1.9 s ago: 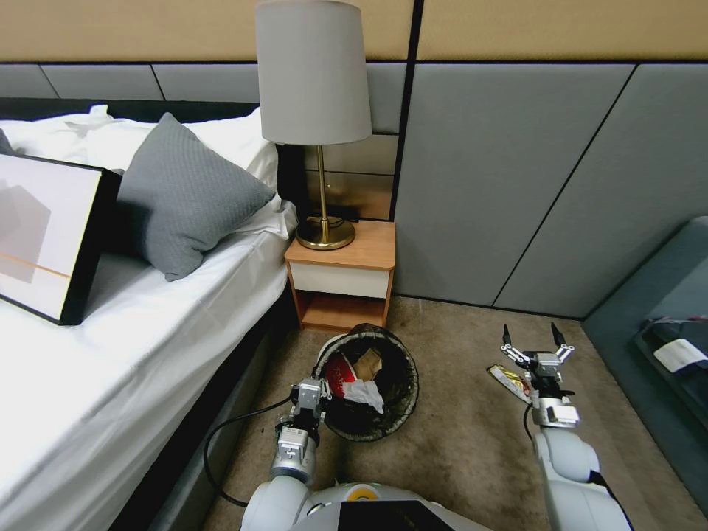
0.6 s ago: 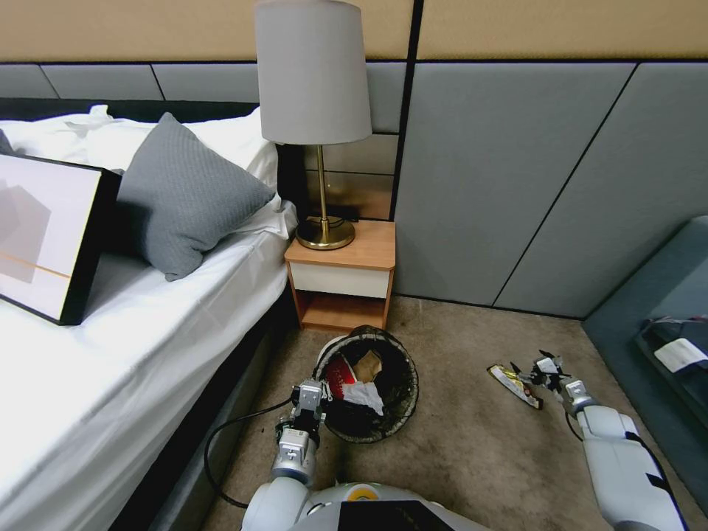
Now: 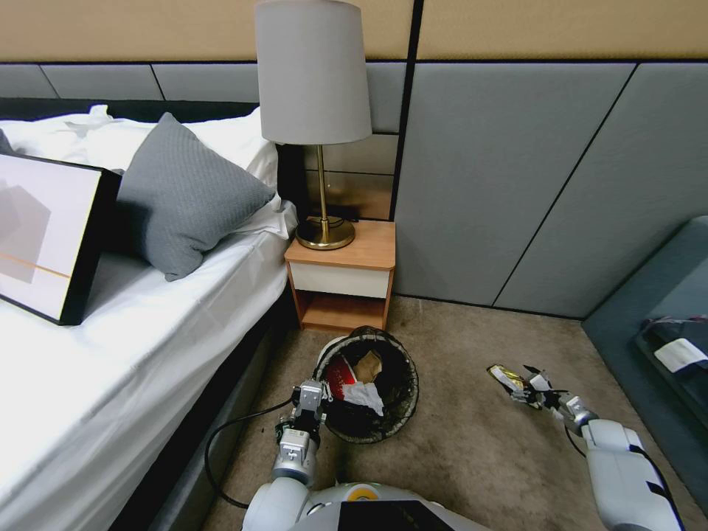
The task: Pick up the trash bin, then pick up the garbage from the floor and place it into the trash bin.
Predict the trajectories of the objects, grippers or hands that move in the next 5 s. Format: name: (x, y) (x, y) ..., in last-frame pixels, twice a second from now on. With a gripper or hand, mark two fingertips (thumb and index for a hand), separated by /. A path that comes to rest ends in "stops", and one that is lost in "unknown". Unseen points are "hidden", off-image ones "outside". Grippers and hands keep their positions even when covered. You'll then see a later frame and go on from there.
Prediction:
black mesh trash bin: (366, 387) (366, 388) (366, 390) (365, 393) (365, 394) (366, 394) (367, 395) (368, 396) (369, 397) stops
robot's right gripper: (525, 368)/(502, 384) (530, 375)/(504, 387) (536, 381)/(508, 388) (528, 388)/(499, 389) (526, 394)/(504, 394) (528, 387)/(521, 387) (524, 386)/(523, 386) (521, 385)/(521, 385) (533, 383)/(517, 381) (536, 386)/(507, 381) (531, 387)/(515, 382)

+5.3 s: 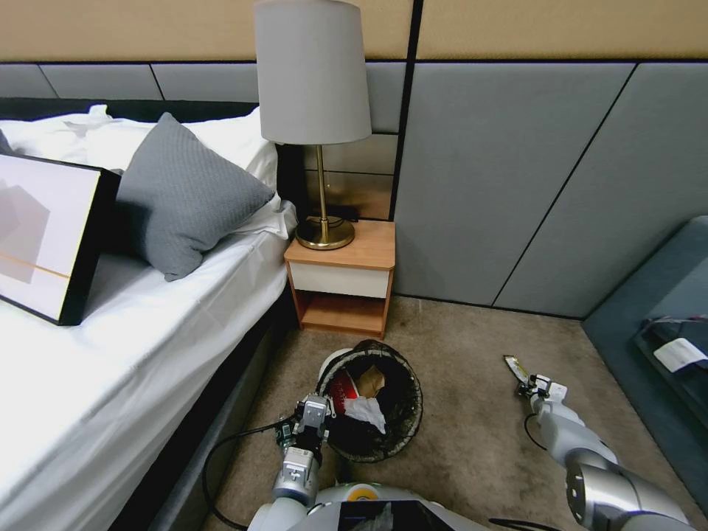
yellow snack wrapper: (519, 373) (503, 368) (480, 339) (437, 319) (388, 340) (365, 372) (367, 379) (367, 385) (366, 392) stops
robot's right gripper: (527, 386)/(522, 384) (508, 379)/(507, 379) (483, 342)/(482, 342) (435, 319)/(435, 319) (381, 358)/(381, 358) (372, 377)/(371, 377) (376, 386)/(376, 386) (379, 389)/(374, 394) (387, 381)/(367, 404) (392, 381)/(366, 413) (400, 376)/(370, 408)

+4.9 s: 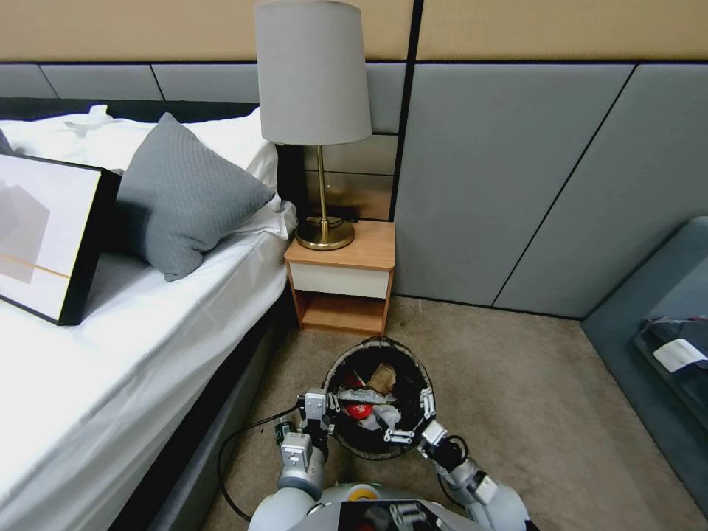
crushed red paper cup: hidden hidden hidden hidden hidden (444, 393) (464, 406) (479, 416) stops
robot's right gripper: (395, 380)/(368, 414) (486, 338)/(436, 346) (495, 340)/(446, 346) (499, 344)/(452, 346) (499, 342)/(452, 345) (499, 339)/(452, 342) (497, 338)/(450, 342) (500, 337)/(453, 341) (507, 360)/(466, 358) (502, 401)/(466, 396) (505, 421)/(470, 416)

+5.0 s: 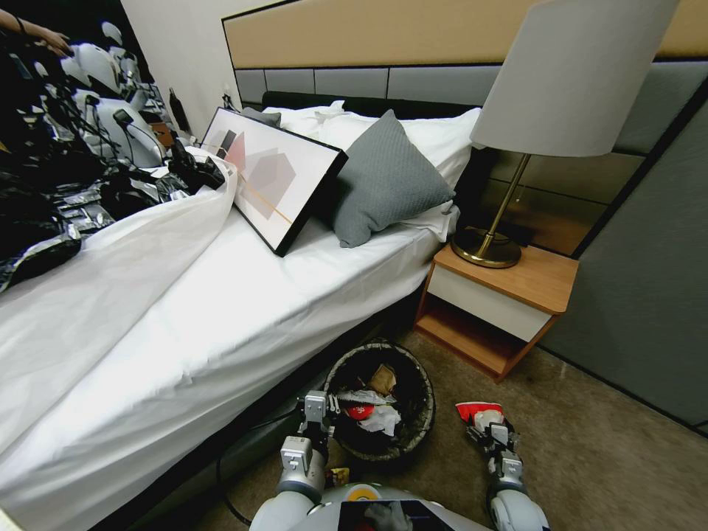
crushed red paper cup: (479, 416) (482, 416) (486, 415) (489, 415) (491, 413) (493, 381) (466, 310) (415, 324) (397, 356) (385, 385) (382, 402)
human hand: (67, 39)/(71, 54) (69, 40)/(71, 55) (69, 40)/(71, 55) (67, 37)/(72, 51) (66, 30)/(73, 42) (73, 32)/(76, 43) (71, 38)/(72, 51) (66, 38)/(70, 52) (56, 27)/(62, 39) stops
robot's right gripper: (505, 421)/(470, 416) (504, 423)/(471, 416) (493, 423)/(471, 418) (483, 419)/(478, 418) (482, 417)/(481, 417) (481, 385)/(480, 385) (446, 328)/(445, 329) (400, 354)/(399, 355) (385, 386)/(385, 387) (381, 413)/(380, 414) (378, 428)/(377, 429)

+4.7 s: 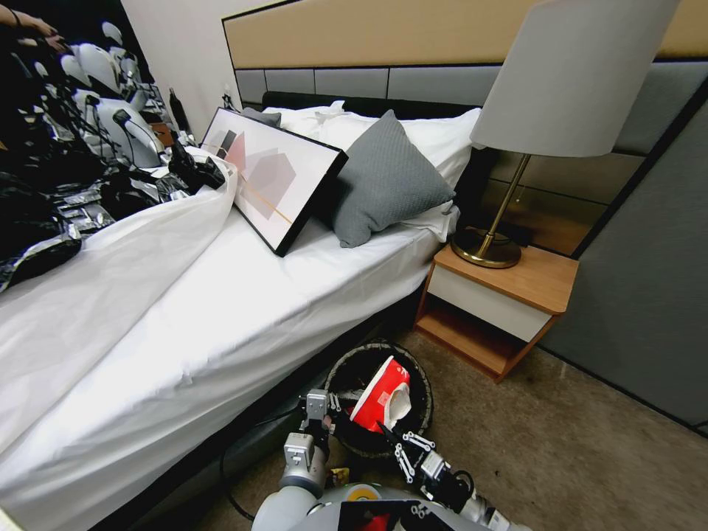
crushed red paper cup: (383, 396) (382, 406) (382, 415) (380, 417) (381, 417) (380, 418) (377, 417) (376, 416) stops
human hand: (51, 24)/(56, 35) (55, 29)/(60, 41) (59, 34)/(63, 46) (60, 37)/(64, 49) (60, 38)/(64, 49) (61, 39)/(65, 50) (62, 40)/(64, 51) (63, 40)/(66, 50) (67, 37)/(72, 46) (80, 36)/(86, 47) (89, 38)/(93, 50)
robot's right gripper: (379, 421)/(379, 422) (378, 430)/(375, 435) (390, 416)/(371, 443) (399, 411)/(372, 451) (401, 400)/(373, 437) (436, 348)/(394, 374) (499, 338)/(450, 344) (497, 347)/(450, 351) stops

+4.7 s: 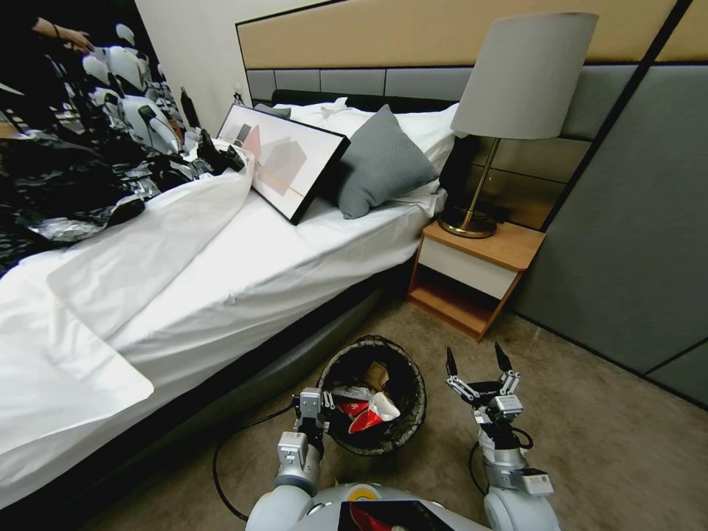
human hand: (87, 37)/(92, 49) (91, 39)/(94, 50) (94, 42)/(96, 51) (122, 45)/(124, 54) (168, 48)/(169, 56) (206, 51)/(207, 59) (240, 53)/(240, 60) (243, 48)/(244, 56) (237, 40)/(240, 50) stops
robot's right gripper: (494, 344)/(448, 349) (495, 342)/(449, 347) (494, 339)/(447, 345) (496, 338)/(448, 344) (496, 338)/(449, 344) (496, 338)/(448, 344) (494, 338)/(447, 344) (494, 338)/(447, 344) (494, 335)/(448, 341) (476, 309)/(436, 313) (448, 331)/(417, 331)

